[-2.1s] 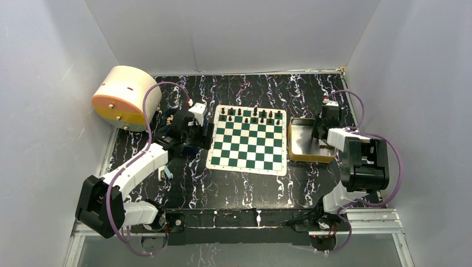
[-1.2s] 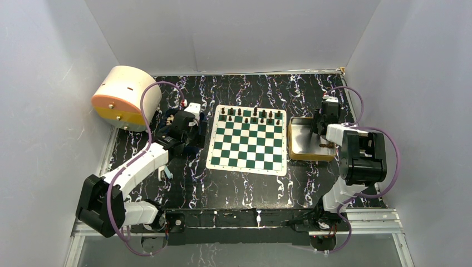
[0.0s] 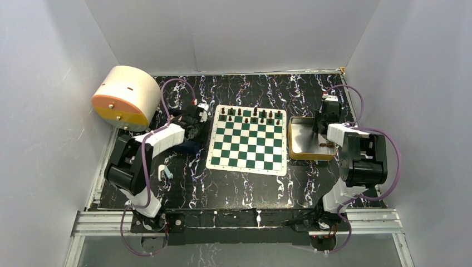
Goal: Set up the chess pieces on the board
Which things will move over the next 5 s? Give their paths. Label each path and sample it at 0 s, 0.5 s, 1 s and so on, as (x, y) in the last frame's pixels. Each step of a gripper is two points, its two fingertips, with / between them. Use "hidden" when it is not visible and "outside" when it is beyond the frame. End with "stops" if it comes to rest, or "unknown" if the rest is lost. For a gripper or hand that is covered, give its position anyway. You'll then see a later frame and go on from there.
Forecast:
dark chess pawn: hidden hidden hidden hidden (262, 130) (252, 143) (244, 149) hidden hidden (243, 137) (247, 132)
robot's left gripper: (195, 138)/(205, 140) (203, 137)/(210, 138) (205, 137)/(213, 138) (209, 121)/(221, 123) (224, 118)/(229, 128) (240, 131)/(241, 146) (239, 142)/(238, 156) (239, 146)/(237, 158) (239, 147)/(239, 151) (244, 135)/(246, 138) (241, 135)/(246, 143)
robot's right gripper: (318, 127)/(319, 127) (318, 129)/(319, 130) (313, 121)/(314, 121) (280, 118)/(282, 119) (263, 133)/(264, 132) (253, 147)/(254, 147) (243, 150)/(244, 150) (238, 153)/(239, 153) (239, 149)/(240, 149) (245, 133)/(246, 133) (249, 130)/(250, 129)

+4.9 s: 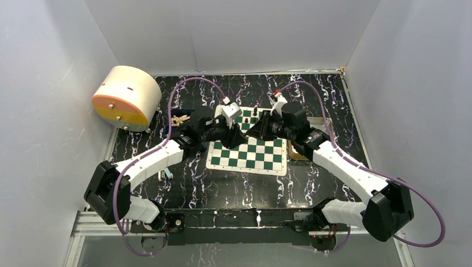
dark chess pawn: (244, 135) (257, 120) hidden hidden hidden hidden hidden hidden (238, 119) stops
robot's left gripper: (243, 135)/(248, 140) (224, 137)/(236, 153) (209, 137)/(223, 153) (184, 126)/(205, 137) (176, 124)/(198, 133) stops
robot's right gripper: (248, 132)/(249, 132) (258, 119)/(259, 118) (261, 110)/(263, 110) (243, 110)/(244, 110) (238, 115)/(239, 115) (238, 119)/(240, 118) (239, 118)/(240, 117) (239, 117)/(240, 117) (238, 118)/(241, 117) stops

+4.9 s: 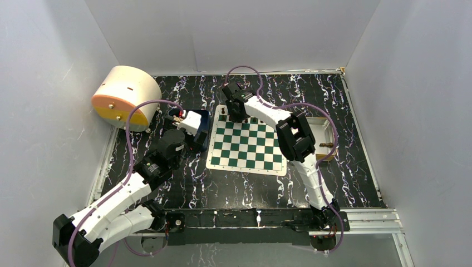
robot's left gripper: (176, 124)/(198, 133) (181, 126)/(204, 135) (201, 130)/(221, 141) (202, 137)/(220, 147) (203, 137)/(221, 148) (201, 137)/(219, 147) (198, 136)/(217, 146) stops
robot's right gripper: (236, 121)/(243, 119) (238, 111)/(247, 109) (274, 120)/(283, 119) (311, 134)/(323, 136) (317, 134)/(327, 136) (317, 136)/(326, 132) (321, 140)/(328, 134) (320, 148)/(327, 141) (321, 147)/(326, 140) (321, 147)/(324, 142) (320, 144)/(322, 141)

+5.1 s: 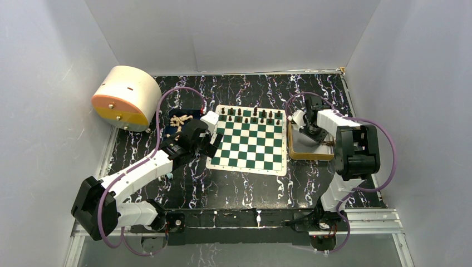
tall dark chess piece: (327, 143) (321, 138) (319, 124) hidden (259, 108) (249, 117) (250, 122) (247, 127) (246, 128) (244, 129) (247, 124)
robot's left gripper: (195, 136)/(214, 146) (195, 136)/(214, 145) (197, 134)/(216, 143) (224, 126)/(238, 132) (240, 123)/(250, 130) (247, 125)/(254, 131) (249, 131)/(250, 134) (246, 134)/(248, 137) (245, 136)/(247, 139) (243, 136)/(245, 139) (237, 136)/(244, 144)
robot's right gripper: (320, 142)/(322, 140) (317, 138)/(318, 136) (314, 123)/(316, 121) (282, 104)/(284, 103) (259, 103)/(260, 103) (250, 111)/(251, 111) (250, 119)/(251, 119) (249, 124)/(251, 124) (247, 124)/(250, 125) (245, 128)/(248, 128) (248, 124)/(250, 124)

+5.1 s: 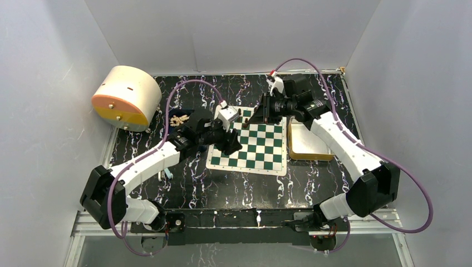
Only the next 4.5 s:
tall dark chess piece: (247, 123) (253, 111) (247, 109) stops
robot's left gripper: (235, 138)/(242, 147) (212, 140)/(228, 155) (197, 133)/(215, 146) (195, 132)/(214, 145) (195, 132)/(214, 145) (195, 132)/(214, 145) (195, 132)/(213, 145) (195, 132)/(213, 145) (197, 134)/(216, 145) (204, 121)/(225, 127)
robot's right gripper: (250, 121)/(251, 121) (252, 108)/(254, 108) (247, 108)/(249, 108) (248, 108)/(249, 108) (247, 109)/(249, 109) (247, 110)/(248, 109) (245, 111)/(249, 110) (244, 108)/(250, 106) (243, 108)/(256, 105) (252, 119)/(273, 117)

